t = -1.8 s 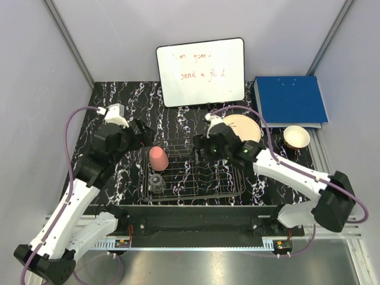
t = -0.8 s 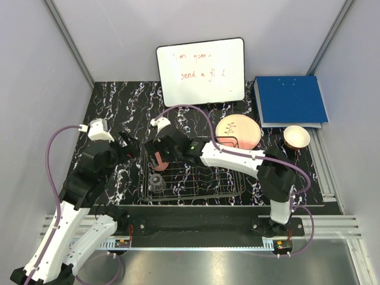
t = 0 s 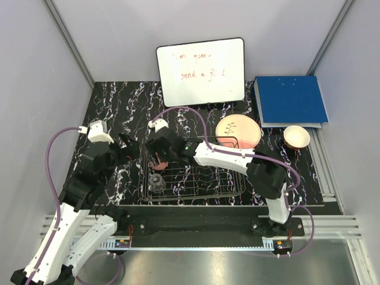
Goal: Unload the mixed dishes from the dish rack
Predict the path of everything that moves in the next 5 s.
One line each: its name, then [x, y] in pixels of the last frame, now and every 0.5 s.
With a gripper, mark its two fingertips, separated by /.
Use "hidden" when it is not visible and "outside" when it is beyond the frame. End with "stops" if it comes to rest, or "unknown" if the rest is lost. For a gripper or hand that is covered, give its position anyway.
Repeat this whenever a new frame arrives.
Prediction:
pink cup: [159, 159] [167, 131] [198, 124] [194, 119] [187, 118] [185, 93] [175, 99] [173, 107] [175, 123] [180, 127] [180, 127]
robot's left gripper: [118, 149]/[138, 142] [121, 144]/[141, 138] [163, 120]/[169, 121] [175, 121]/[171, 125] [183, 123]/[180, 123] [191, 97]/[191, 97] [182, 100]/[182, 100] [180, 106]/[180, 106] [182, 125]/[183, 125] [175, 126]/[188, 128] [154, 87]/[177, 85]
robot's right gripper: [153, 158]/[166, 151] [165, 130]/[181, 124] [203, 121]/[212, 123] [202, 115]/[205, 116] [191, 118]/[194, 120] [202, 109]/[214, 114] [223, 121]/[240, 127] [220, 128]/[238, 134] [217, 131]/[234, 137] [217, 132]/[234, 138] [200, 147]/[216, 146]

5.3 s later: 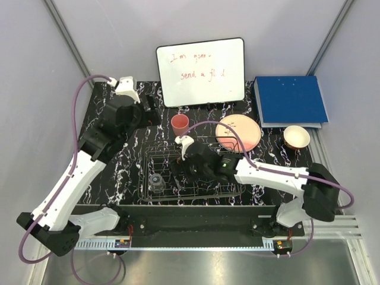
small clear glass: [157, 183] [157, 183] [155, 181] [153, 179] [153, 175] [153, 171] [154, 169] [159, 167] [182, 130] [193, 112] [190, 120]
robot's left gripper: [137, 113]/[160, 110] [125, 121]/[148, 118] [120, 127]/[143, 123] [121, 130]/[144, 125] [122, 130]/[144, 126] [122, 131]/[145, 127] [122, 132]/[145, 128] [122, 133]/[145, 129] [122, 132]/[144, 127] [128, 130]/[150, 126] [150, 119]/[170, 122]
robot's right gripper: [170, 182]/[186, 172] [151, 188]/[166, 176] [150, 188]/[164, 177] [155, 180]/[158, 178] [151, 180]/[166, 170] [150, 172]/[166, 162] [159, 167]/[169, 161] [164, 165]/[165, 165] [185, 135]/[186, 135] [198, 109]/[199, 109] [195, 125]/[196, 125]

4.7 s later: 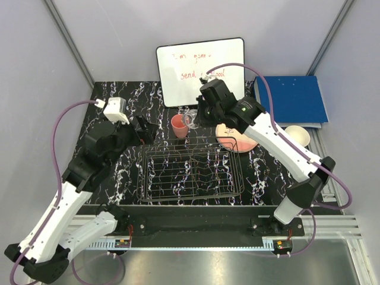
small clear glass: [191, 119] [189, 122] [189, 122] [188, 123] [183, 95] [179, 100] [178, 120] [179, 118] [178, 118] [176, 120] hidden
robot's left gripper: [136, 125]/[158, 125] [164, 117]/[184, 121] [175, 117]/[190, 120] [184, 121]/[184, 121] [176, 95]/[177, 95] [171, 98]/[171, 98] [171, 119]/[171, 119] [172, 115]/[172, 115] [171, 115]/[171, 115] [168, 117]/[170, 117] [156, 107]/[176, 106]
robot's right gripper: [198, 122]/[198, 122] [194, 126]/[194, 126] [195, 126]/[195, 126] [194, 127]/[200, 127] [203, 118]/[226, 118] [214, 135]/[236, 134] [212, 137]/[234, 136] [210, 137]/[232, 137] stops

